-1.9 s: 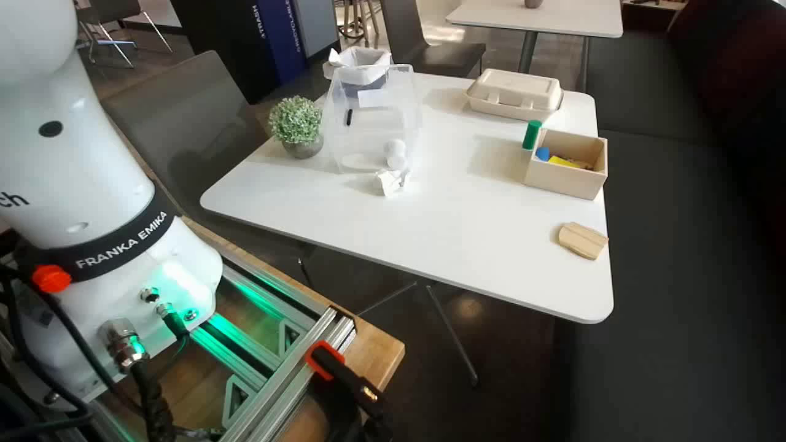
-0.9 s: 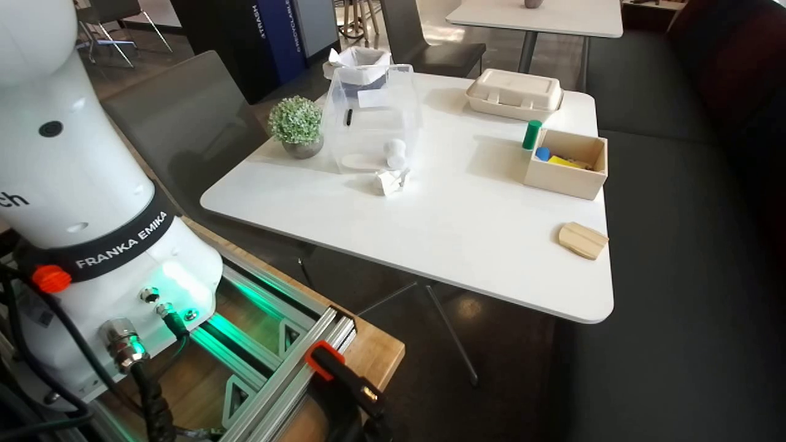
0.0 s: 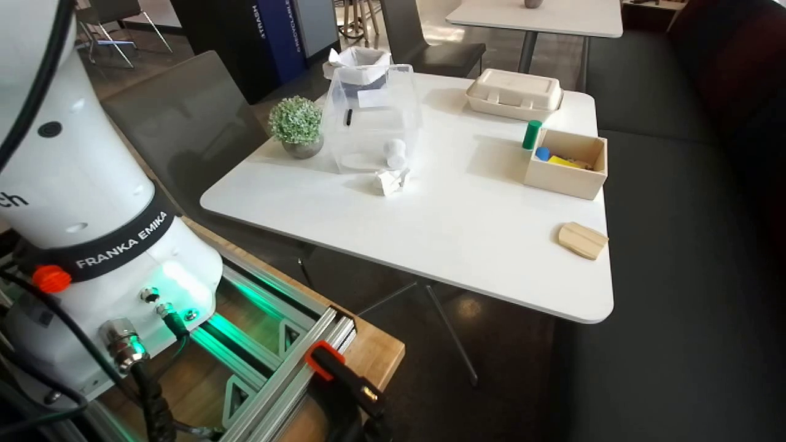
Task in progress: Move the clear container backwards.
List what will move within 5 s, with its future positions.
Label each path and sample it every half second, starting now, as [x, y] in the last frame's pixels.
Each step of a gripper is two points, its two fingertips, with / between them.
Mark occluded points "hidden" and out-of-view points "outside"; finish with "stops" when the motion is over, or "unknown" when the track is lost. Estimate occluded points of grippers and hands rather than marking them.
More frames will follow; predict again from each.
clear plastic container: [371, 119] [371, 119] [371, 119] [371, 119] [371, 119] [371, 119] [376, 120] [388, 118] [399, 114] stops
black marker: [349, 117] [349, 117] [349, 117] [349, 117] [349, 117] [349, 117] [349, 118] [360, 116] [375, 112] [382, 109] [382, 109]
small white cup: [395, 153] [395, 153] [395, 153] [395, 153] [395, 153] [395, 153] [398, 154] [410, 152] [420, 149] stops
white plastic spoon: [364, 162] [364, 162] [364, 162] [364, 162] [364, 162] [364, 162] [368, 163] [381, 161] [391, 158] stops
gripper: outside [410, 34]/[369, 34] [423, 50]/[385, 52] [424, 50]/[386, 53] [431, 61]/[394, 63] [427, 81]/[397, 83] [418, 91]/[408, 92] [420, 88]/[418, 89] [441, 83]/[439, 83] stops

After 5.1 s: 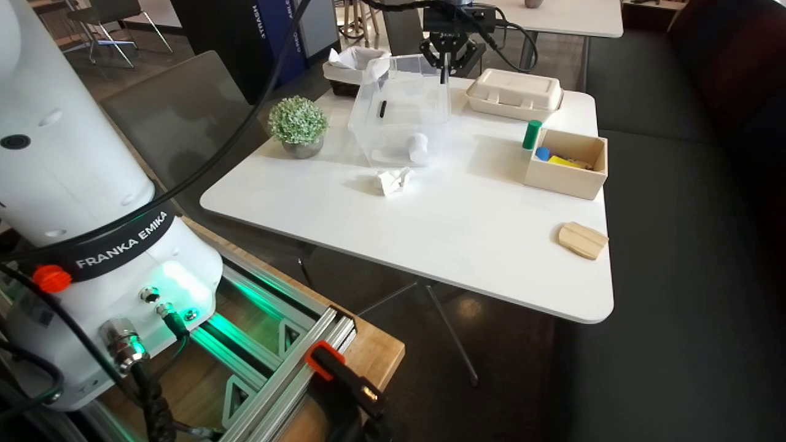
clear plastic container: [402, 113] [402, 112] [399, 106] [393, 98] [397, 92] [406, 88] [413, 84] [417, 81] stops
black marker: [382, 109] [387, 109] [387, 104] [390, 95] [398, 90] [405, 86] [409, 81] stops
small white cup: [419, 149] [418, 149] [418, 144] [410, 134] [409, 126] [415, 120] [421, 114] [427, 110] stops
white plastic spoon: [393, 156] [393, 156] [389, 149] [382, 137] [385, 128] [392, 121] [398, 117] stops
gripper: [445, 83]/[443, 83] [449, 84]/[446, 84] [449, 84]/[447, 84] [447, 78]/[445, 78] [453, 76]/[451, 76] [459, 72]/[457, 72] [462, 69]/[460, 69] [465, 66]/[463, 66] [474, 68]/[454, 69] [481, 50]/[451, 55] [478, 27]/[446, 33]

